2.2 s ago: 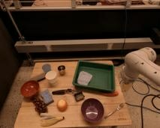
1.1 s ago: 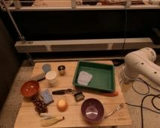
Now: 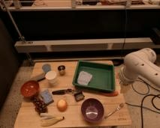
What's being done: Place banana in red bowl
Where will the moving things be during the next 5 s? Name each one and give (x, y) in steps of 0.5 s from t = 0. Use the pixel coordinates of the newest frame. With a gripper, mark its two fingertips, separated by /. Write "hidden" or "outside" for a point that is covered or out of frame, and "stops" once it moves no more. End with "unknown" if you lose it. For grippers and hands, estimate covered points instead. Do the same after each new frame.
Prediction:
robot's right gripper: (121, 92)/(115, 77) (106, 99)/(98, 83) (88, 111)/(77, 96) outside/(50, 123) outside outside outside/(45, 126) outside/(45, 120) (63, 119)/(47, 110) (64, 116)/(48, 108) (64, 116)/(48, 107)

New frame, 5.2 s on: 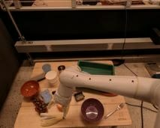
partly peeled banana: (50, 120) (50, 120) (50, 121) (51, 121) (52, 121) (51, 116) (39, 100) (27, 85) (24, 82) (26, 86) (25, 86)
robot's right gripper: (63, 116)/(47, 108) (60, 121)/(45, 113) (60, 124)/(46, 115) outside/(48, 125) (52, 127)/(51, 127) (51, 119)/(50, 119) (41, 102)/(39, 101) (23, 83)/(22, 82) (24, 83)/(20, 82) (32, 91)/(18, 86) (33, 92)/(18, 86)

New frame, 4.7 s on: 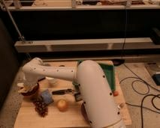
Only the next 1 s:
partly peeled banana: (27, 87) (24, 85) (23, 85)

